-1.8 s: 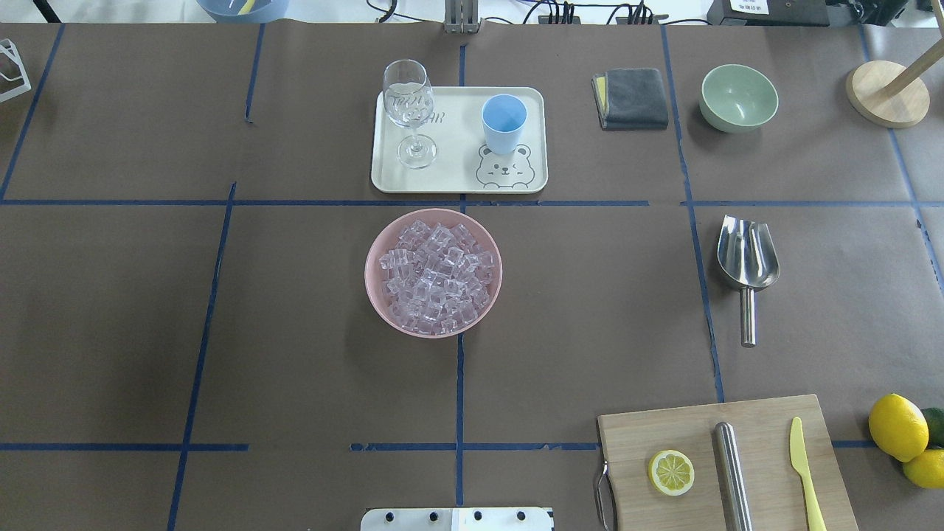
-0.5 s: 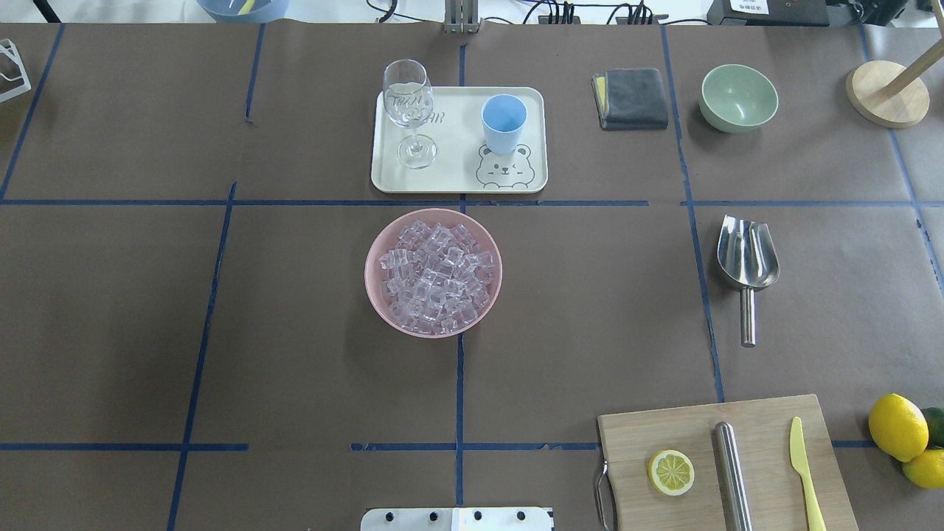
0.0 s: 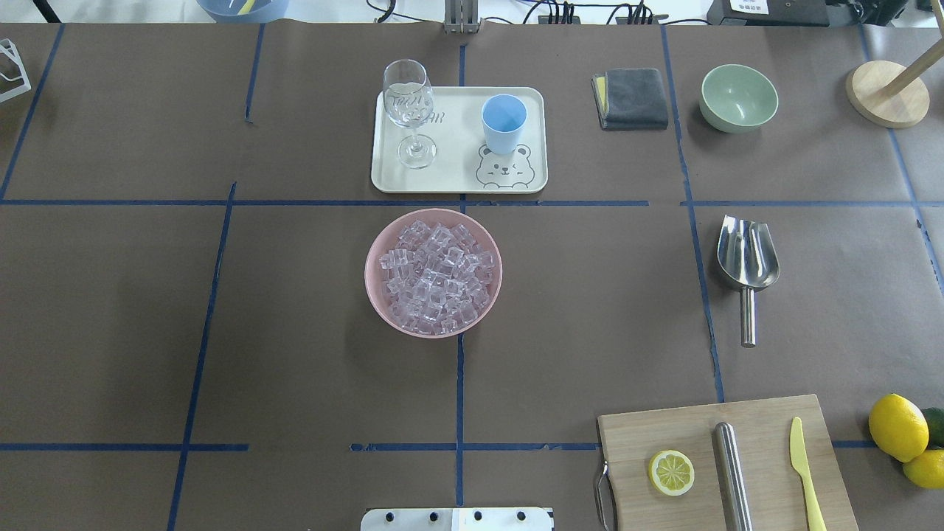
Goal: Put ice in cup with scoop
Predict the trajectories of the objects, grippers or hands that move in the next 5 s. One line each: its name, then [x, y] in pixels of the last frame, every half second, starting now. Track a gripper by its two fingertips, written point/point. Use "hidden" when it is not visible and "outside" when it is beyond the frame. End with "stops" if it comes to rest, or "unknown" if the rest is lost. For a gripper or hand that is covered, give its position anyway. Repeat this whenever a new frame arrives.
metal scoop: [748, 265] [748, 265] [748, 265] [748, 265] [748, 265] [748, 265] [748, 265] [748, 265] [748, 265] [744, 265] [717, 258]
robot's left gripper: outside outside/[12, 175] [109, 170]/[126, 213] [234, 230]/[230, 282] [340, 272]/[336, 325] [364, 271]/[362, 323] [360, 265]/[359, 317] [358, 263]/[357, 315] stops
robot's right gripper: outside outside [878, 227]/[928, 231] [834, 240]/[885, 247] [774, 266]/[829, 275] [740, 296]/[797, 303] [718, 328]/[772, 335] [718, 325]/[772, 337] [706, 320]/[754, 331] [725, 323]/[737, 326] [722, 318]/[735, 319]

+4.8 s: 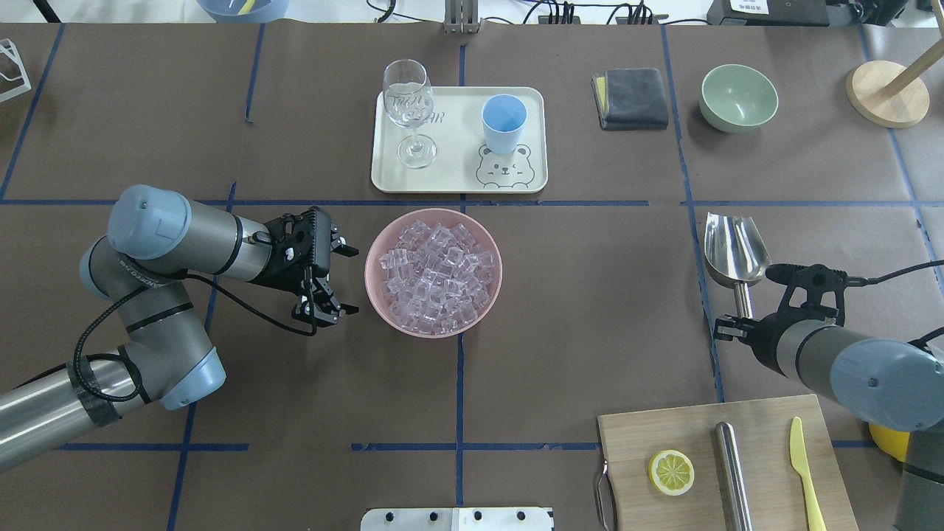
metal scoop: [736, 261] [685, 253] [632, 245] [568, 229] [554, 243] [538, 257] [527, 263] hidden hidden hidden hidden
robot's right gripper: [725, 321]/[738, 323] [707, 314]/[720, 313] [665, 311]/[677, 305] [621, 285]/[632, 274] [611, 287]/[620, 274] [608, 284]/[615, 270] [576, 274]/[583, 259] [548, 265]/[555, 250] [546, 271]/[552, 257] [544, 276]/[549, 261] [543, 284]/[548, 269]

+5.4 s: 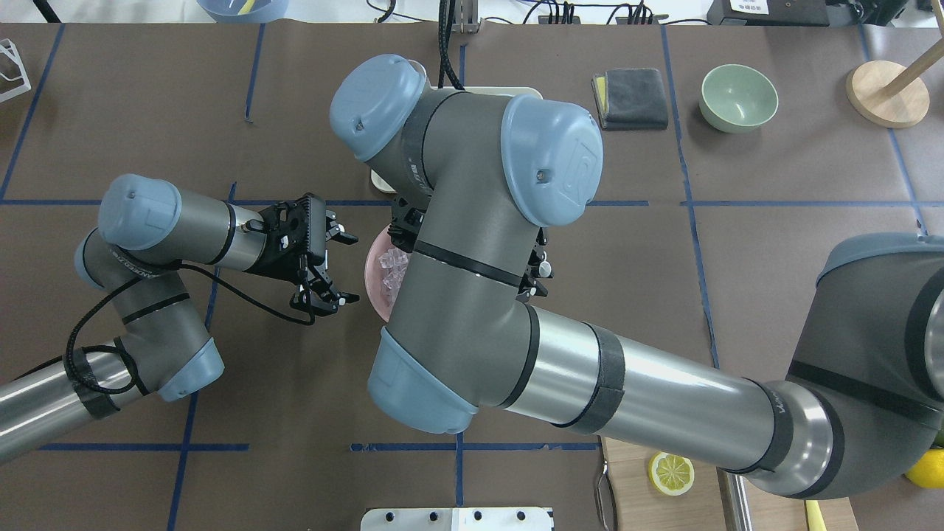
metal scoop: hidden hidden [467, 279] [462, 280] [457, 281] [453, 281] [447, 272] [449, 268] [456, 264] [456, 256] [457, 241]
small cluster of clear ice cubes: hidden hidden [429, 270] [422, 267] [418, 265] [414, 262] [412, 255] [417, 254] [425, 255] [424, 244] [423, 226]
robot's right gripper: [541, 292]/[545, 278] [537, 294]/[542, 281] [538, 306]/[542, 293] [541, 317]/[546, 305] [535, 327]/[540, 316] [533, 334]/[538, 323] [523, 341]/[529, 331] [515, 330]/[521, 321] [516, 323]/[523, 314] [509, 318]/[517, 310] [506, 314]/[514, 306]

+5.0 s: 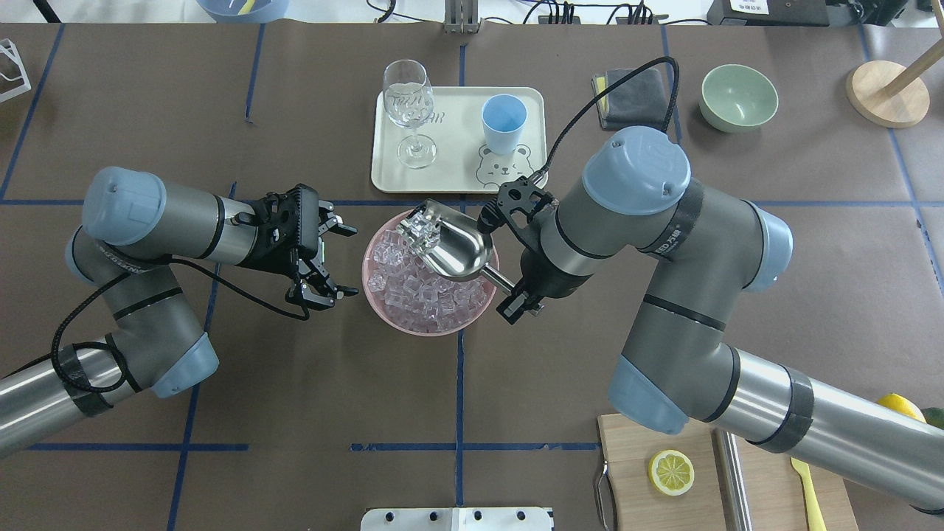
metal scoop: [454, 246] [483, 188] [528, 143] [556, 117] [554, 113] [552, 117] [545, 123] [574, 132] [649, 145] [710, 174] [735, 231]
small cluster of clear ice cubes: [420, 232] [450, 172] [498, 126] [529, 103] [526, 104] [524, 112] hidden hidden hidden hidden hidden
robot's left gripper: [355, 237]/[355, 291] [351, 231]/[351, 285] [337, 221]/[338, 276] [335, 221]/[337, 275] [335, 222]/[336, 276] [335, 222]/[336, 276] [335, 223]/[336, 277] [330, 222]/[332, 276] [291, 206]/[295, 259] [244, 172]/[253, 225] [197, 161]/[204, 212]
robot's right gripper: [506, 315]/[514, 307] [518, 274]/[527, 267] [567, 214]/[576, 208] [587, 191]/[597, 186] [591, 181]/[601, 175] [603, 183]/[613, 176] [598, 174]/[609, 167] [619, 182]/[630, 175] [689, 209]/[701, 203] [718, 249]/[730, 247] [733, 305]/[744, 305]

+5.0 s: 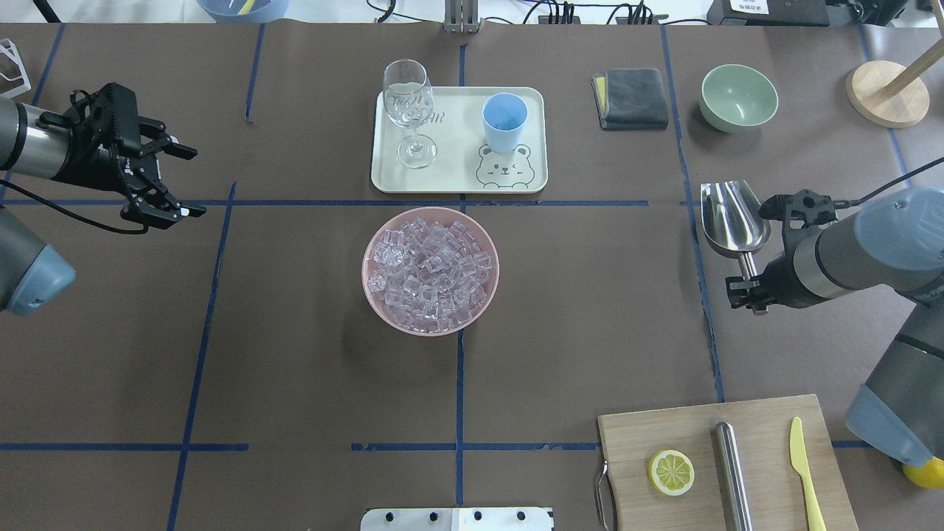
metal scoop: [735, 229] [741, 253] [743, 260] stops
robot's left gripper: [199, 160]/[206, 212] [185, 161]/[194, 211] [184, 159]/[193, 208] [184, 157]/[193, 207] [184, 157]/[193, 207] [172, 153]/[182, 202] [80, 157]/[98, 204] outside outside outside outside
robot's right gripper: [731, 301]/[743, 301] [740, 328]/[752, 328] [739, 331]/[751, 331] [735, 335]/[747, 335] [734, 336]/[748, 336] [723, 325]/[776, 326] [780, 281]/[837, 288] [892, 238]/outside outside outside outside

